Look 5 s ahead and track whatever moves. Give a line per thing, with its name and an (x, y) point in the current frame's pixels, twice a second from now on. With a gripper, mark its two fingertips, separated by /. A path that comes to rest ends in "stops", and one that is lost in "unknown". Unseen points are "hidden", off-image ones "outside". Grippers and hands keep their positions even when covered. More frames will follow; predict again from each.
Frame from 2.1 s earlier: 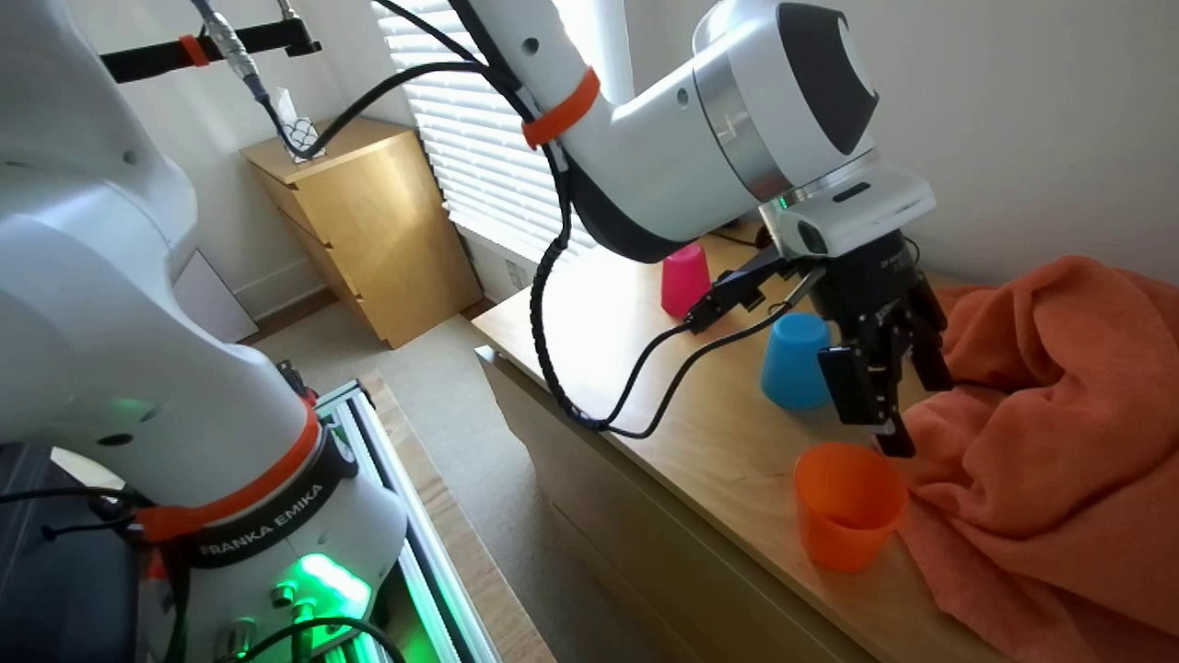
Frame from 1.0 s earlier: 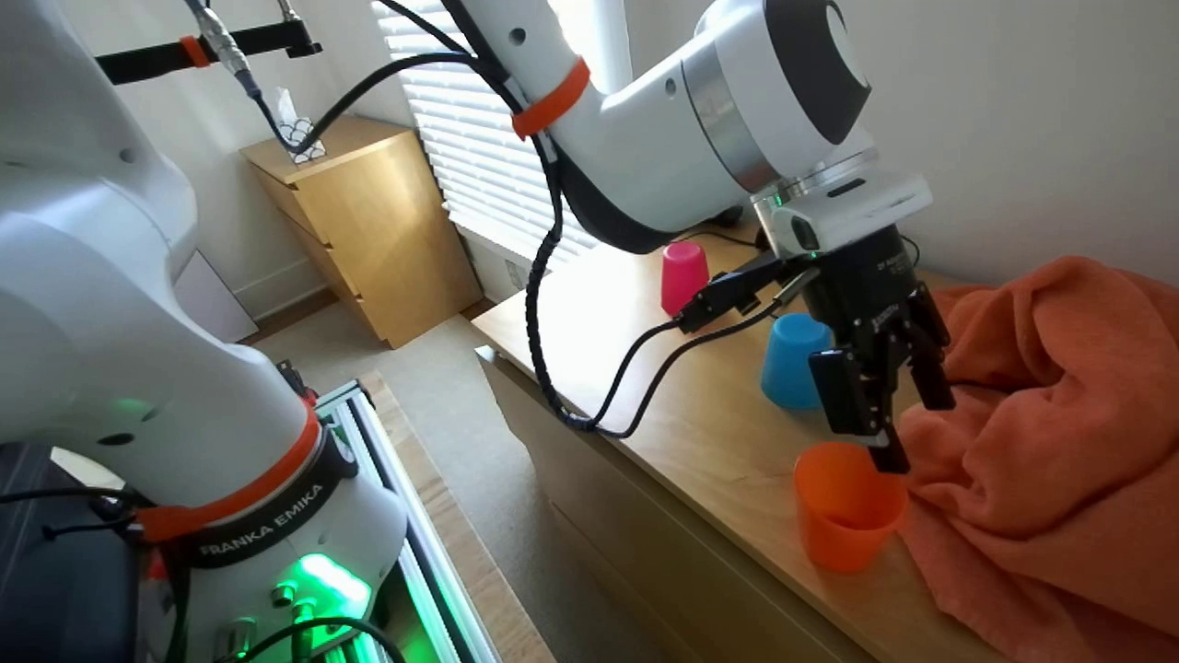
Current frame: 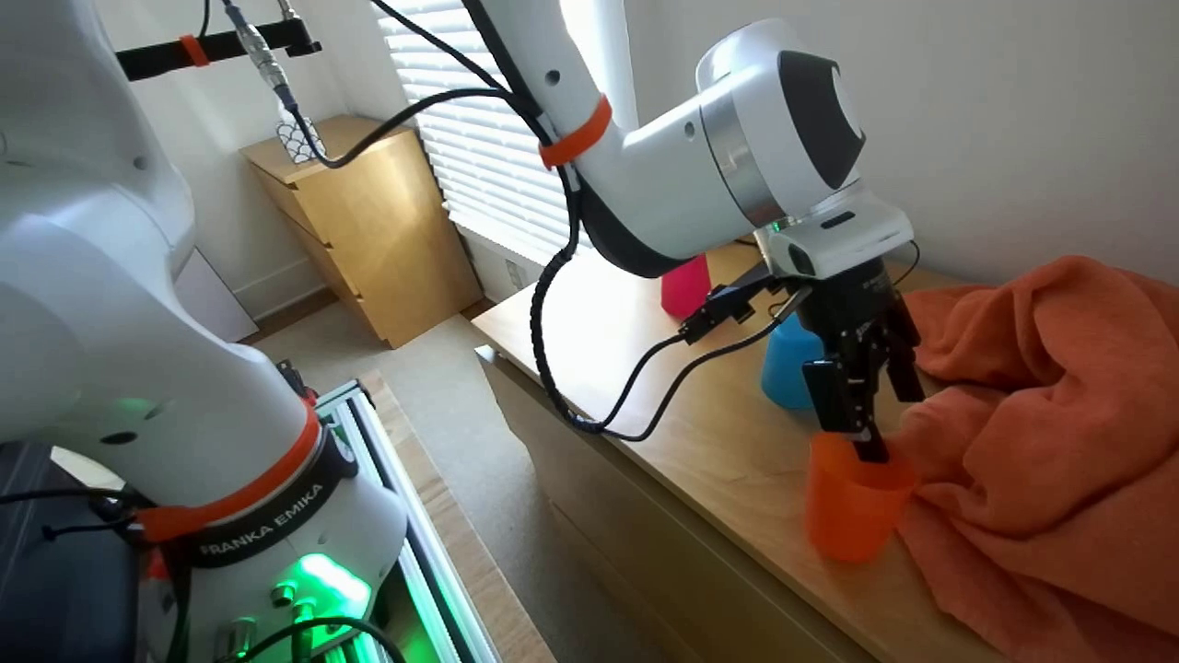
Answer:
orange plastic cup: (858, 497) (895, 483) stops
gripper: (877, 457)/(909, 401) (898, 391)/(921, 336) (891, 389)/(929, 335) (853, 397)/(930, 353) (872, 387)/(962, 335) (823, 386)/(931, 364) (815, 414)/(937, 412) (798, 453)/(928, 471) (807, 464)/(933, 491) (824, 480)/(947, 512) (840, 496)/(929, 522)

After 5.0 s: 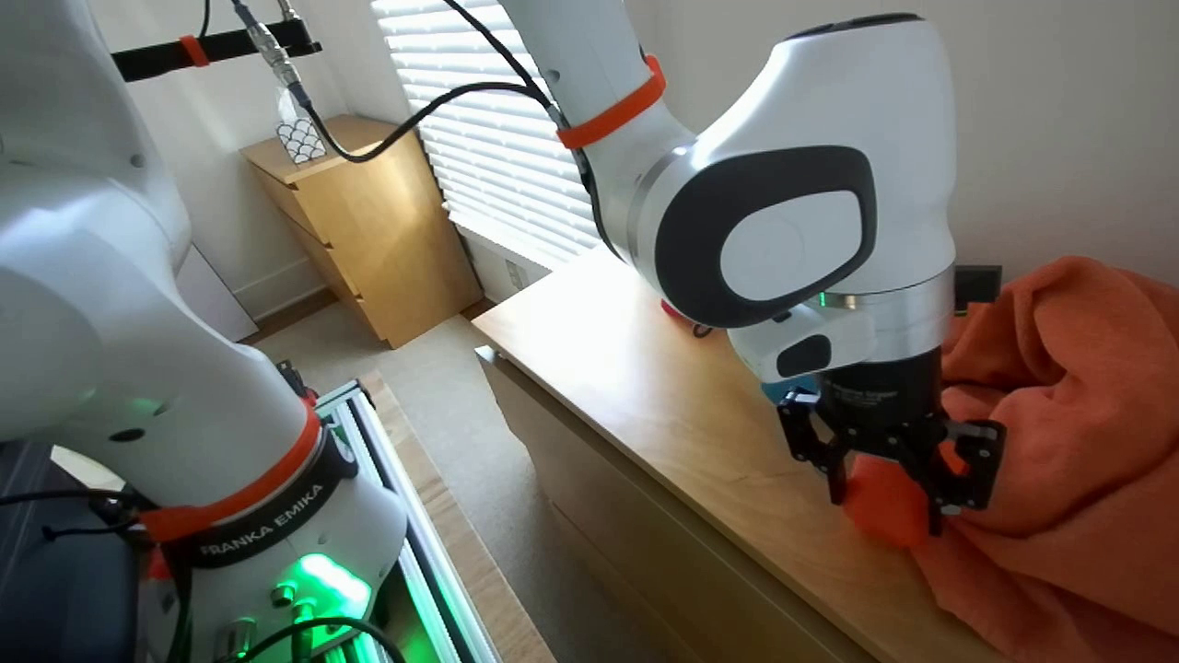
orange plastic cup: (899, 481) (896, 476) (897, 473) (906, 466) (893, 466) (889, 469) (884, 459) (870, 463) (875, 435) (846, 411) (856, 426)
gripper: (840, 496)/(929, 522) (832, 481)/(949, 508) (848, 490)/(936, 505) (859, 487)/(951, 488) (852, 496)/(945, 485) (847, 510)/(943, 489) (855, 497)/(934, 463) (844, 506)/(914, 473) (865, 476)/(925, 440) (842, 443)/(890, 409) (849, 468)/(902, 435)

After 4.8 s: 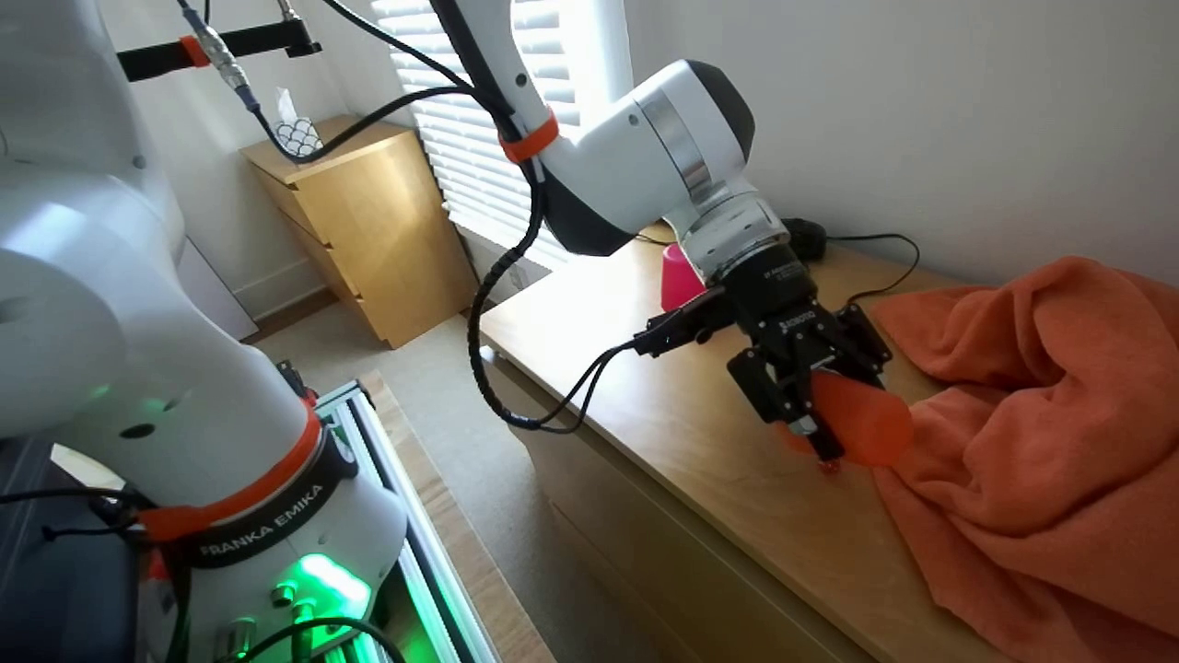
orange plastic cup: (844, 416) (874, 439) (893, 425) (850, 425) (828, 416) (814, 401) (809, 381) (802, 375) (808, 368) (815, 357) (817, 345)
gripper: (840, 451)/(889, 418) (864, 479)/(923, 446) (874, 462)/(933, 429) (842, 461)/(894, 432) (835, 452)/(880, 422) (820, 426)/(847, 398) (817, 395)/(838, 369) (807, 391)/(831, 363) (811, 382)/(836, 353) (821, 370)/(845, 341) (821, 359)/(842, 331)

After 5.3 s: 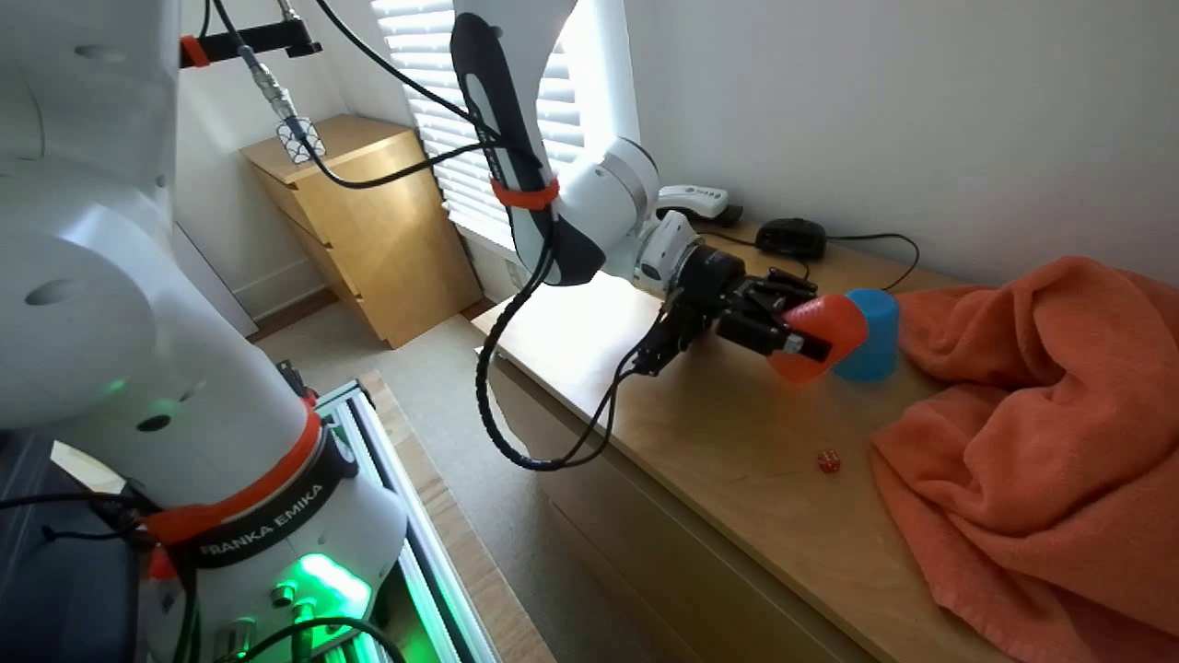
gripper: (828, 349)/(843, 322) (828, 339)/(840, 313) (834, 329)/(840, 304) (839, 321)/(839, 298) (834, 319)/(833, 289) (827, 332)/(822, 306) (843, 320)/(835, 292) (851, 316)/(859, 278) (804, 319)/(843, 277) (743, 299)/(806, 255) (700, 254)/(781, 218)

